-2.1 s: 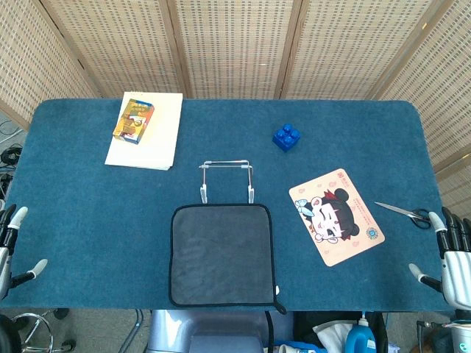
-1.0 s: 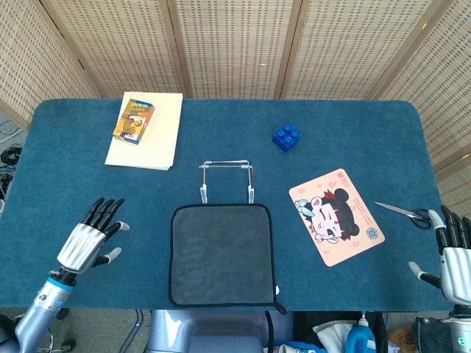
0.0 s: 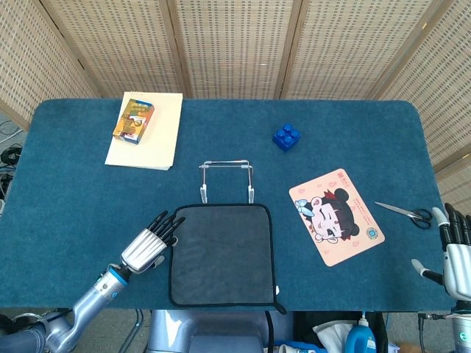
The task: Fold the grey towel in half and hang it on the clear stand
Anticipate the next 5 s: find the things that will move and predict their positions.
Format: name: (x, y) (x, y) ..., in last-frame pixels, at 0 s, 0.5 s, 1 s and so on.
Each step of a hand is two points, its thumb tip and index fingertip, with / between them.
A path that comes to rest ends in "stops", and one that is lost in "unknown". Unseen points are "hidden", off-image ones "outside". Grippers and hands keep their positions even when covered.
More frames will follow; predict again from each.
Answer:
grey and blue towel: (223, 255) (223, 255) (223, 255) (223, 255) (223, 255) (223, 255) (223, 255) (216, 254) (199, 252) (174, 249) (152, 246)
left robot hand: (163, 258)/(176, 242) (167, 256)/(179, 240) (169, 254)/(181, 239) (171, 253)/(183, 238) (173, 251)/(184, 238) (176, 248)/(185, 237) (176, 246)/(184, 237) (167, 243)/(174, 236) (147, 242)/(154, 236) (121, 243)/(128, 234) (98, 242)/(105, 232)

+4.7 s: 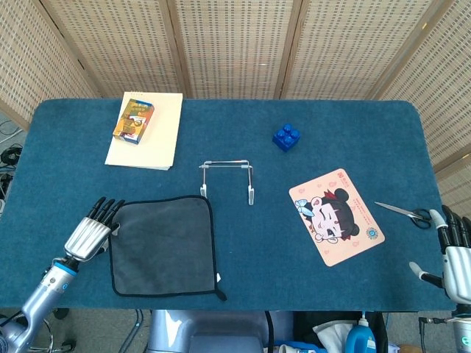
grey and blue towel: (163, 247) (144, 245) (149, 244) (157, 243) (161, 243) stops
left robot hand: (109, 242)/(116, 233) (90, 241)/(97, 232) (112, 235)/(118, 226) (148, 230)/(154, 222) (165, 228)/(171, 221) (172, 228)/(182, 216) (172, 227)/(189, 203) (165, 226)/(185, 193) (145, 236)/(161, 209) (126, 255)/(136, 240) (131, 262)/(139, 249)

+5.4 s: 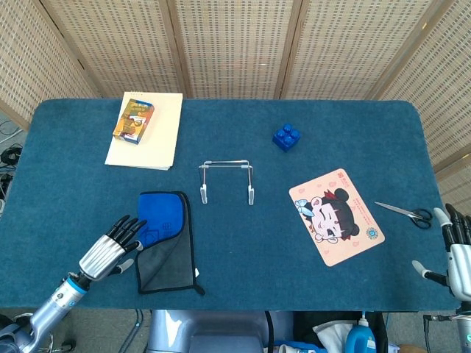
left robot hand: (133, 261)/(141, 249) (134, 261)/(142, 249) (138, 258)/(144, 249) (144, 257)/(150, 250) (150, 256)/(154, 251) (160, 255)/(163, 252) (175, 264)/(177, 261) (186, 274)/(188, 270) (185, 278)/(188, 273) (175, 264)/(186, 245) (144, 224)/(152, 204)

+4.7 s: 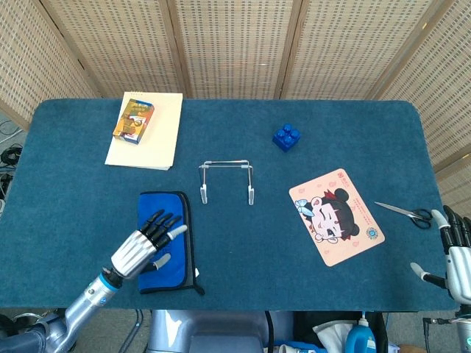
left robot hand: (169, 255)/(186, 227) (136, 211)/(140, 193) (139, 198)/(138, 181) (143, 199)/(143, 184) (143, 199)/(143, 184) (146, 199)/(146, 185) (149, 201)/(149, 188) (150, 202)/(151, 191) (150, 202)/(150, 192) (148, 203)/(148, 197) (147, 202)/(147, 196)

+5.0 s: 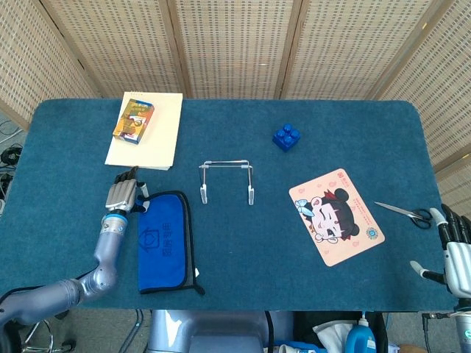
grey and blue towel: (166, 243) (163, 238) (158, 221) (155, 187) (165, 145) (191, 126) (219, 129) (232, 133) (237, 148) (233, 153) (226, 160)
left robot hand: (147, 202)/(147, 196) (143, 196)/(143, 190) (135, 182)/(135, 176) (133, 155)/(132, 148) (142, 120)/(141, 112) (169, 102)/(168, 93) (201, 102)/(200, 93) (217, 108)/(217, 99) (219, 132)/(219, 123) (209, 143)/(210, 134) (198, 155)/(199, 146)
right robot hand: (411, 262)/(431, 209) (412, 263)/(432, 209) (414, 262)/(434, 209) (419, 259)/(443, 207) (424, 257)/(450, 205) (428, 256)/(455, 204) (429, 256)/(457, 204) (430, 255)/(457, 204) (428, 256)/(456, 204) stops

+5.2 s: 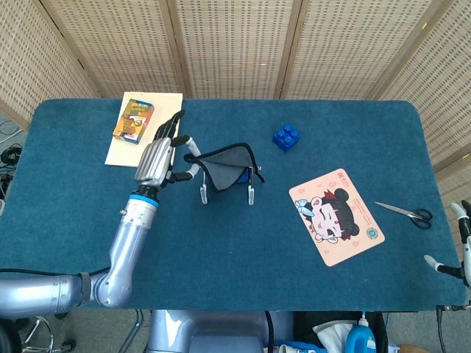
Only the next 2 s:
grey and blue towel: (225, 166) (226, 177) (224, 181) (225, 183) (226, 178)
left robot hand: (197, 165)/(197, 156) (199, 186)/(201, 177) (197, 197)/(199, 188) (198, 206)/(207, 161) (184, 210)/(197, 158)

